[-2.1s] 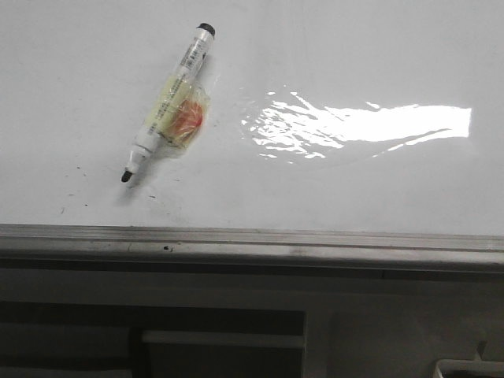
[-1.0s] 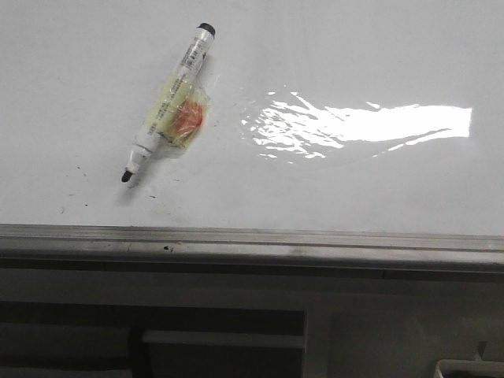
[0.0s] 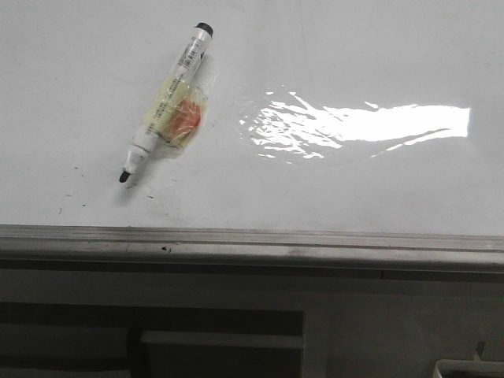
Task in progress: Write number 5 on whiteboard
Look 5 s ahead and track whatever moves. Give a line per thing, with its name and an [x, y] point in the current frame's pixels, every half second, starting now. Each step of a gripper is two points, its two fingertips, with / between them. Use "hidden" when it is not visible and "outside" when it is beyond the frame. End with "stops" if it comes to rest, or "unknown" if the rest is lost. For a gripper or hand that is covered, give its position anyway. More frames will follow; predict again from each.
white marker with taped red magnet: [172, 104] [172, 104] [172, 104] [172, 104] [175, 102] [175, 102] [175, 102] [176, 102] [184, 98] [229, 77] [268, 80]
left gripper: outside outside [160, 110]/[114, 102] [159, 142]/[138, 98] [159, 140]/[141, 98] [161, 134]/[142, 99] [165, 124]/[144, 102] [183, 146]/[148, 106] [166, 153]/[140, 119] [195, 142]/[171, 91] [228, 158]/[204, 94]
right gripper: outside outside outside outside outside outside outside outside outside [345, 77]/[364, 43] [302, 41]/[327, 12]

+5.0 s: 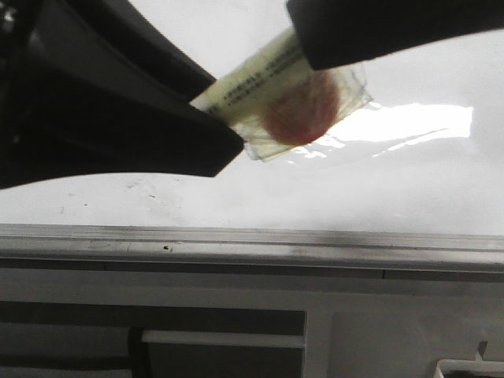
white marker with taped red magnet: [268, 80] [268, 80] [266, 85] [339, 81] [403, 39] [384, 14] [395, 38] [386, 91] [457, 93] [395, 169] [409, 2]
left gripper: [228, 158]/[204, 94] [228, 158]/[204, 94] [226, 161]/[202, 97] [249, 161]/[213, 77] outside outside outside outside outside outside outside
right gripper: [302, 41]/[327, 12] [219, 134]/[252, 87] [247, 117]/[264, 85] [316, 105]/[330, 76] [381, 49]/[392, 29] [358, 21]/[369, 10] [369, 46]/[380, 35] [360, 98]/[371, 86] [433, 101]/[443, 88] [366, 176]/[376, 161] [395, 2]/[402, 0]

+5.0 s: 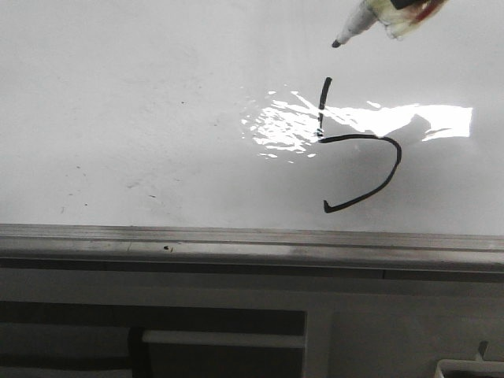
white marker with taped red magnet: [409, 2] [406, 7] [401, 20] [396, 36] [393, 49] [407, 52] [443, 50] [449, 38] [325, 21] [201, 4] [183, 12]
left gripper: outside outside outside outside outside outside outside outside outside [128, 24]/[75, 0] [165, 122]/[102, 47]
right gripper: [395, 2]/[402, 0] [383, 12]/[392, 1] [375, 27]/[385, 14] [367, 43]/[379, 30] [363, 56]/[375, 43] [377, 59]/[389, 46] [413, 57]/[424, 44] [419, 43]/[430, 32] [300, 23]/[314, 16] [182, 3]/[197, 0] [139, 24]/[155, 2]

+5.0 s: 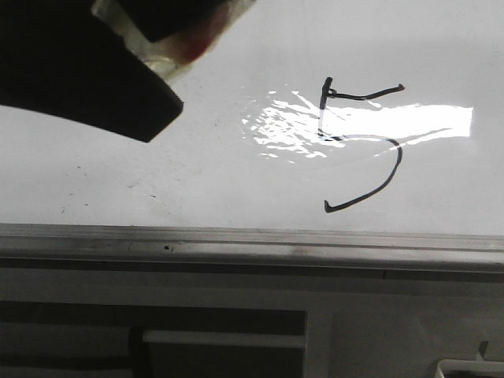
white marker with taped red magnet: [183, 12] [185, 13] [174, 15] [178, 41] [186, 72] [194, 104] [191, 96] [191, 92] [206, 130] stops
left gripper: [165, 122]/[102, 47] [170, 102]/[130, 47] [179, 88]/[140, 37] [196, 93]/[164, 71] [216, 103]/[191, 115] [235, 113]/[218, 159] [237, 98]/[222, 155] [234, 76]/[221, 140] [238, 57]/[233, 129] [246, 43]/[257, 115] outside
right gripper: [139, 24]/[155, 2] [140, 22]/[157, 2] [99, 36]/[157, 0] outside outside outside outside outside outside outside outside

